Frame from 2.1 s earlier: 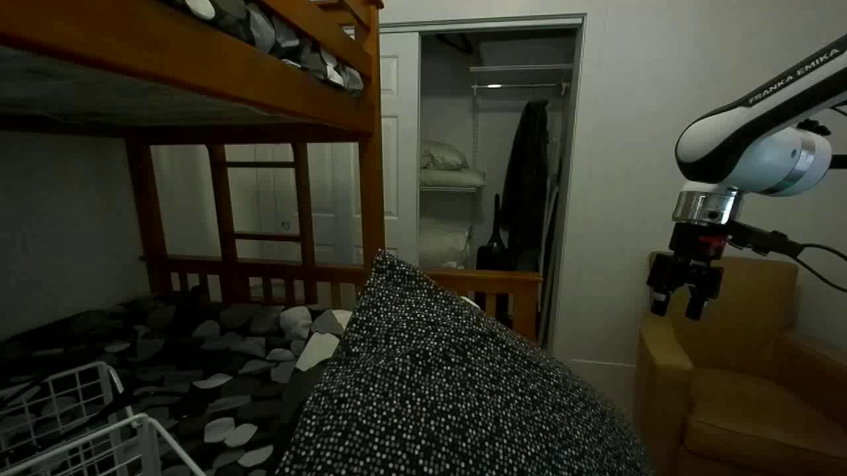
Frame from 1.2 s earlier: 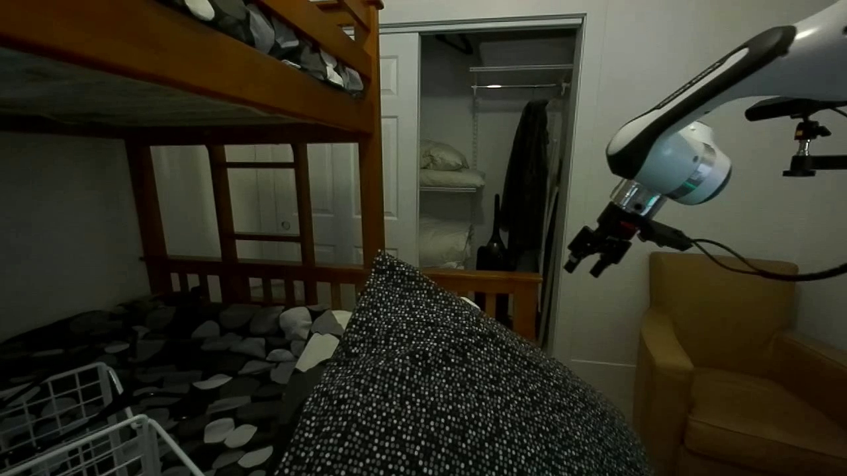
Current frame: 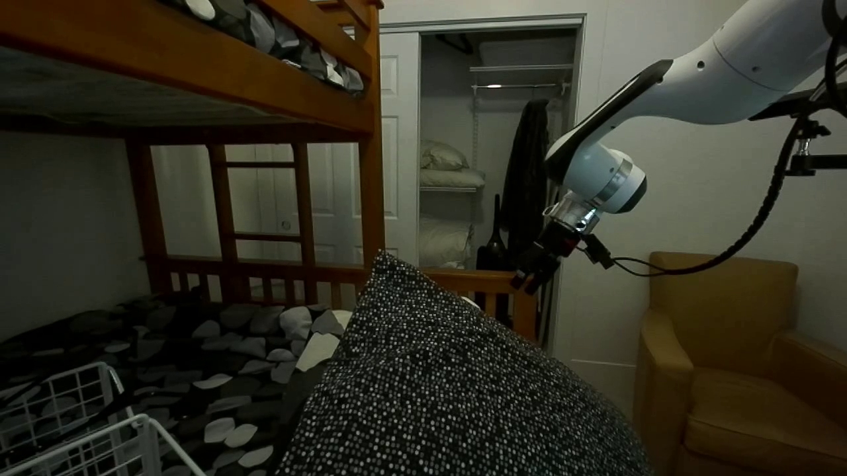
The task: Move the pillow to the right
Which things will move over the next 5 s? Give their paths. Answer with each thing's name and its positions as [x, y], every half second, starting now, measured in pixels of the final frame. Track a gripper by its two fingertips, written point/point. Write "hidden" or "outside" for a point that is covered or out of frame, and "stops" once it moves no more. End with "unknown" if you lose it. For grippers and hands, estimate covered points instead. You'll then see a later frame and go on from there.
black dotted pillow: [457, 418] [457, 418] [457, 418] [457, 418] [457, 418] [455, 419] [456, 423] [464, 424] [467, 422] [462, 407] [465, 355]
gripper: [528, 294]/[515, 289] [528, 311]/[526, 308] [515, 332]/[527, 326] [509, 333]/[527, 327] [499, 324]/[532, 322] [469, 330]/[499, 335] [477, 354]/[508, 352] [494, 385]/[519, 376] [512, 372]/[517, 369] [512, 342]/[512, 342] [499, 256]/[499, 256]

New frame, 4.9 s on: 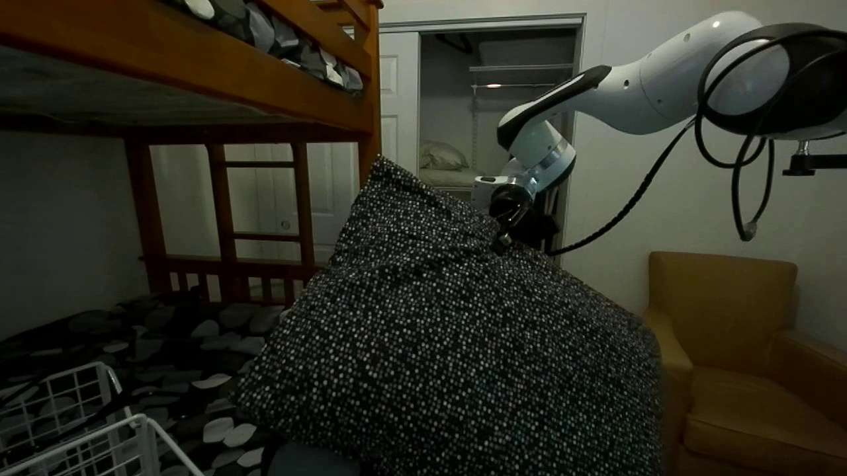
black dotted pillow: [467, 354] [454, 363] [456, 333] [460, 300] [456, 263] [437, 234] [435, 240] [452, 231] [470, 222] [458, 242] [420, 281]
gripper: [497, 257]/[498, 257] [477, 261]/[477, 261] [449, 185]/[449, 185] [439, 180]/[439, 180] [440, 176]/[440, 176] [432, 158]/[432, 158] [430, 188]/[430, 188] [431, 173]/[431, 173] [465, 141]/[465, 141] [449, 182]/[449, 182] [416, 227]/[416, 227]

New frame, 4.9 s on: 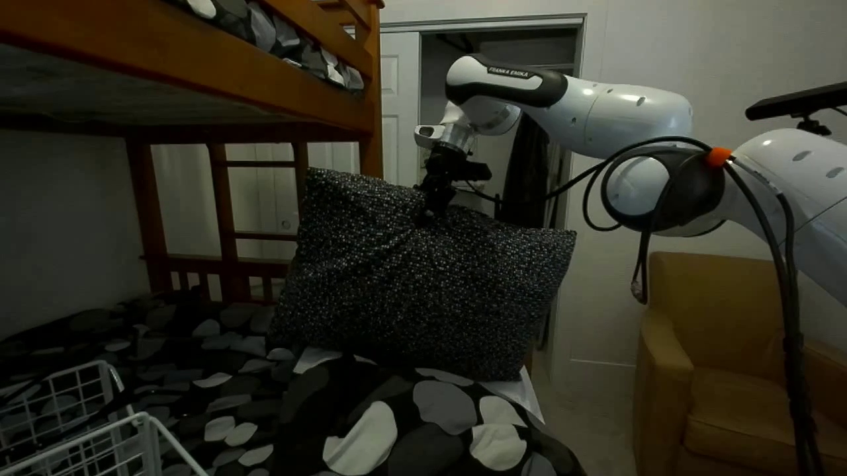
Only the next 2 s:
black dotted pillow: [421, 282] [413, 279] [402, 294] [402, 312] [404, 313]
gripper: [422, 227]/[422, 227] [406, 218]/[406, 218] [397, 202]/[401, 216] [414, 186]/[419, 209] [446, 191]/[457, 206]

